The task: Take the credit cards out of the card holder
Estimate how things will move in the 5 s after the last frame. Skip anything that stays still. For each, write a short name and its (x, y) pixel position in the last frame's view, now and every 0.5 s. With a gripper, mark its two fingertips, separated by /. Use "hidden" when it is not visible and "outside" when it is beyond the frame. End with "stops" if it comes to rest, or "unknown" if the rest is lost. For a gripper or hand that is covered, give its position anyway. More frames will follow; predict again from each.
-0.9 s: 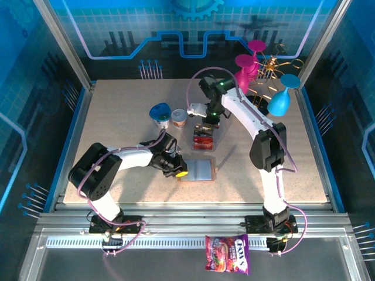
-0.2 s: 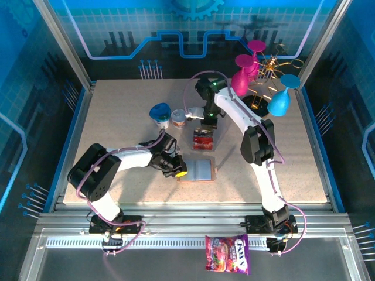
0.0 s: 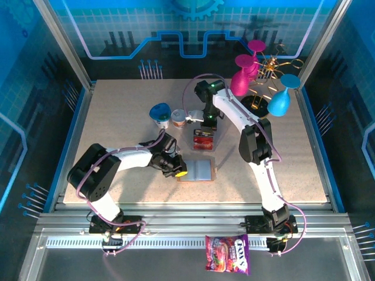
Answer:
robot's left gripper: (185, 173)/(186, 173) (185, 173)/(186, 173) (187, 163)/(190, 162) (166, 148)/(177, 142) (141, 142)/(159, 136) (117, 139)/(137, 135) (113, 135)/(132, 131) (117, 131)/(136, 129) (125, 129)/(144, 130) stops
robot's right gripper: (206, 133)/(206, 132) (206, 133)/(206, 130) (209, 128)/(211, 121) (213, 143)/(222, 125) (225, 145)/(239, 131) (244, 141)/(264, 136) (242, 130)/(262, 127) stops

